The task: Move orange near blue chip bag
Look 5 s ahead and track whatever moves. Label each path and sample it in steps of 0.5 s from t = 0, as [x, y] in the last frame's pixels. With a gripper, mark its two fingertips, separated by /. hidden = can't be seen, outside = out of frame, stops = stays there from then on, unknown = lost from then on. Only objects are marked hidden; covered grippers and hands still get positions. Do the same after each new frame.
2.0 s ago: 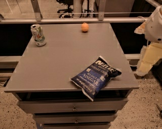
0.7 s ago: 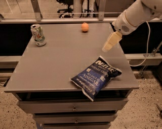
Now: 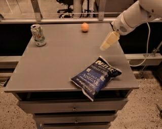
orange: [85, 27] [85, 27] [85, 27] [85, 27] [85, 27] [85, 27] [85, 27] [84, 26] [84, 26] [84, 30] [85, 33]
robot gripper: [102, 49]/[112, 23] [92, 40]/[102, 23] [85, 36]/[96, 23] [80, 34]/[90, 22] [78, 32]/[88, 22] [78, 31]/[86, 23] [79, 30]/[84, 25] [80, 29]/[83, 24] [80, 29]/[83, 24] [80, 34]/[82, 27] [82, 38]/[84, 30]

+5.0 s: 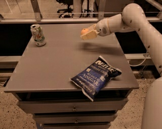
orange: [85, 33] [90, 38] [96, 41] [103, 43] [111, 46] [108, 47] [104, 47] [101, 49] [99, 49] [96, 50] [93, 50]
robot gripper: [82, 38]/[84, 30] [87, 43]/[87, 35] [94, 46]/[93, 38] [101, 49]/[100, 40] [109, 51]/[107, 42] [107, 53]/[104, 44] [103, 53]/[100, 44] [100, 54]/[97, 46] [98, 55]/[95, 46] [103, 56]/[98, 43] [108, 57]/[101, 39]

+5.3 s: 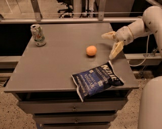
orange: [91, 51] [92, 51] [91, 50] [90, 49] [88, 47] [90, 49] [92, 47] [93, 45] [95, 44] [94, 50] [93, 53]
robot gripper: [111, 57]/[103, 36] [111, 56]/[106, 34] [107, 56]/[102, 34] [100, 57]/[96, 34] [93, 57]/[89, 34] [88, 57]/[87, 39] [88, 55]/[87, 41] [89, 50]/[88, 41] [93, 50]/[89, 42] [92, 56]/[88, 48] [91, 60]/[87, 52]

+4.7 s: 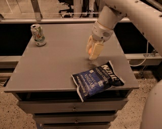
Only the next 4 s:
orange: [94, 51] [93, 54] [92, 56] [92, 58] [91, 61] [94, 61] [93, 60] [94, 62] [93, 61]
robot gripper: [91, 58]/[87, 50] [90, 61]/[86, 53] [90, 63]/[86, 55] [89, 65]/[85, 56] [89, 67]/[84, 55] [98, 72]/[86, 47] [101, 72]/[88, 47] [110, 62]/[99, 38] [121, 53]/[113, 28]

